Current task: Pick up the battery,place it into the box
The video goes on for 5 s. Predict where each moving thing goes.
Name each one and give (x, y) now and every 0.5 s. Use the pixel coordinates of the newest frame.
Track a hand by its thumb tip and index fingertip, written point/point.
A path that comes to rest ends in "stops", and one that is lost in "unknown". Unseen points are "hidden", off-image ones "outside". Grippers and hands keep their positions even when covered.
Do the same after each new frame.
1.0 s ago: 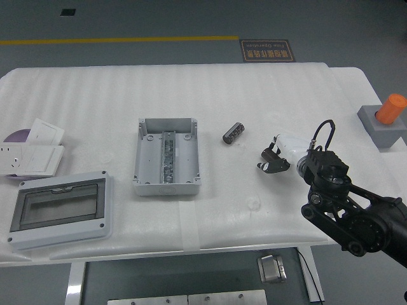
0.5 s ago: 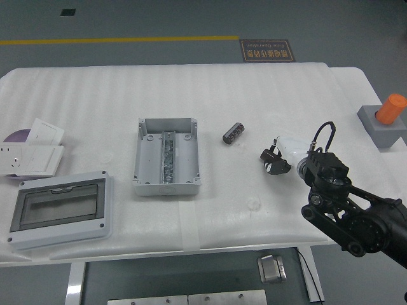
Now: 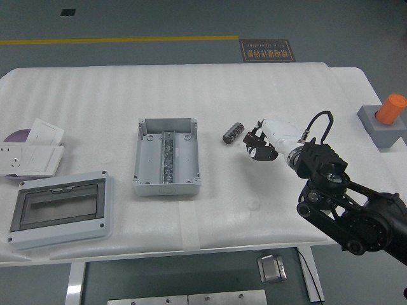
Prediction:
thick dark brown cylindrical battery: (254, 141) (180, 135) (186, 168) stops
white and black robot hand: (248, 147)/(253, 132) (176, 146)/(176, 125) (165, 163)/(169, 137) (193, 137)/(204, 100) (211, 135)/(225, 105) (222, 142)/(237, 116) (222, 142)/(238, 118) (223, 147)/(237, 125) (221, 122)/(232, 102) (231, 134)/(238, 116) (220, 138)/(238, 114)

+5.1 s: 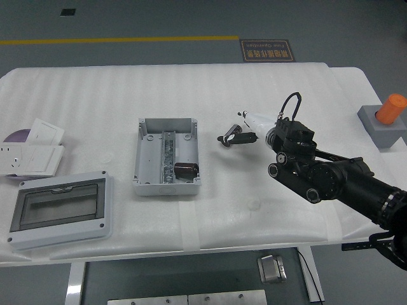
slim dark cylindrical battery: (231, 135) (231, 135) (232, 136) (231, 136) (232, 136) (232, 136) (230, 136) (217, 132) (187, 141) (180, 153) (186, 151)
white and black robot hand: (218, 139)/(238, 114) (216, 137)/(238, 112) (223, 152)/(240, 126) (223, 150)/(237, 125) (223, 148)/(234, 125) (223, 148)/(234, 125) (221, 147)/(232, 124) (209, 143)/(219, 119) (182, 153)/(188, 124) (173, 161)/(177, 127) (183, 145)/(198, 104)

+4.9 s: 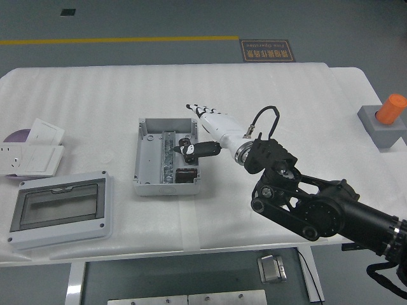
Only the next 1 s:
white and black robot hand: (174, 149)/(187, 106) (219, 128)/(240, 96) (237, 124)/(256, 99)

